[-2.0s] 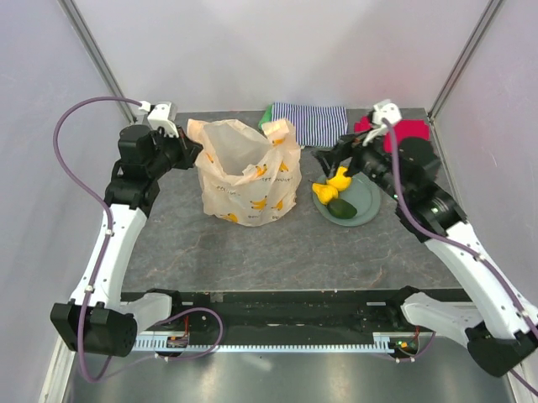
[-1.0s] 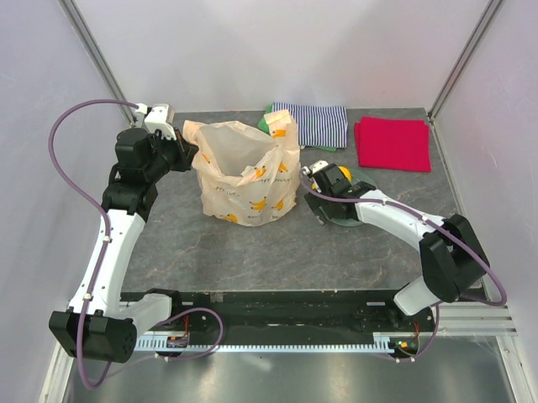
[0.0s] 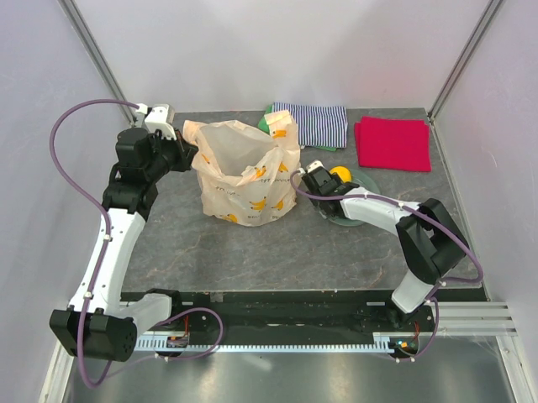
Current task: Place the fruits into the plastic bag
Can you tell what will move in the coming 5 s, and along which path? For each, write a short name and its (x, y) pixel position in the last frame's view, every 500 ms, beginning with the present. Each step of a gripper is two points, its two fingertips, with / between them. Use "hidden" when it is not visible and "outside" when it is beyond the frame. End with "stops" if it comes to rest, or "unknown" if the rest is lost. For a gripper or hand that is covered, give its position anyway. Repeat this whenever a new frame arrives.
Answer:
dark green avocado: hidden hidden hidden (234, 153) (228, 147) hidden hidden hidden hidden hidden (258, 177)
robot's right gripper: (331, 208)/(346, 199) (331, 198)/(348, 190) (323, 165)/(343, 158) (246, 165)/(257, 149) (219, 145)/(233, 135) (242, 170)/(257, 161) (256, 189)/(271, 180) (259, 192)/(273, 183) (251, 186)/(270, 175) (240, 164)/(258, 148) (294, 145)/(317, 127)

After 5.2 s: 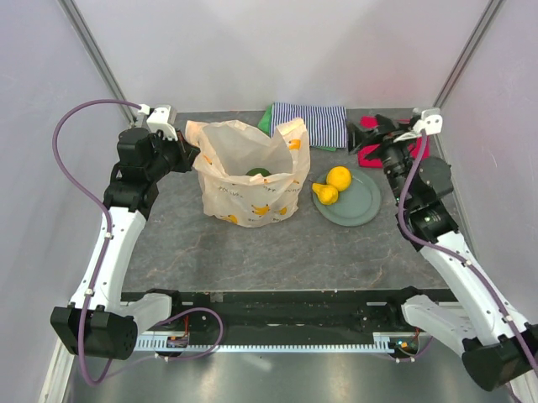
round yellow citrus fruit: (339, 178) (339, 178) (339, 178) (338, 179) (341, 174) (309, 145) (269, 149) (238, 164) hidden hidden hidden
robot's right gripper: (345, 119)/(374, 115) (342, 162)/(365, 165) (334, 170)/(356, 172) (328, 173)/(349, 174) (332, 172)/(350, 173) (327, 126)/(342, 121) (228, 144)/(242, 129) (233, 161)/(250, 150) (240, 190)/(255, 178) (239, 193)/(256, 179) (240, 193)/(260, 179)

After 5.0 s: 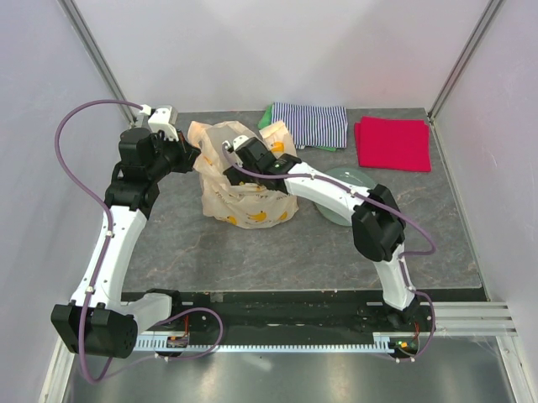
yellow pear: hidden (327, 195) hidden (327, 195) (327, 195) (329, 195) (335, 194) (342, 164) (303, 126) (223, 145) hidden
robot's right gripper: (240, 193)/(260, 179) (229, 153)/(253, 139) (239, 166)/(255, 141) (358, 123)/(383, 127) (331, 170)/(353, 172) (316, 188)/(337, 183) (324, 196)/(340, 192) (340, 156)/(358, 154) (277, 129)/(291, 117) (222, 149)/(238, 138) (235, 181)/(249, 170)

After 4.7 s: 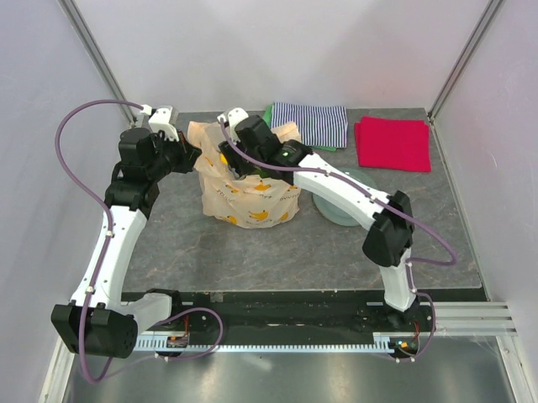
banana-print plastic bag: (249, 174) (249, 174) (248, 174) (248, 175) (248, 175) (249, 174) (253, 168) (261, 167) stops
yellow pear: (229, 159) hidden (236, 180) (234, 179) (232, 179) (232, 178) hidden hidden hidden hidden hidden
robot's left gripper: (200, 150)/(200, 150) (200, 150)/(200, 150) (200, 150)/(200, 150) (199, 149)/(199, 149) (199, 149)/(199, 149) (200, 149)/(200, 149) (195, 122)/(195, 122) (198, 123)/(198, 123) (185, 125)/(212, 130) (148, 114)/(180, 114) (132, 159)/(165, 157)
robot's right gripper: (231, 166)/(246, 156) (235, 181)/(250, 170) (234, 188)/(254, 172) (231, 160)/(254, 146) (278, 121)/(306, 109) (279, 144)/(293, 137) (297, 117)/(297, 117) (311, 114)/(311, 114) (304, 122)/(324, 115) (353, 102)/(381, 101) (398, 138)/(429, 145)

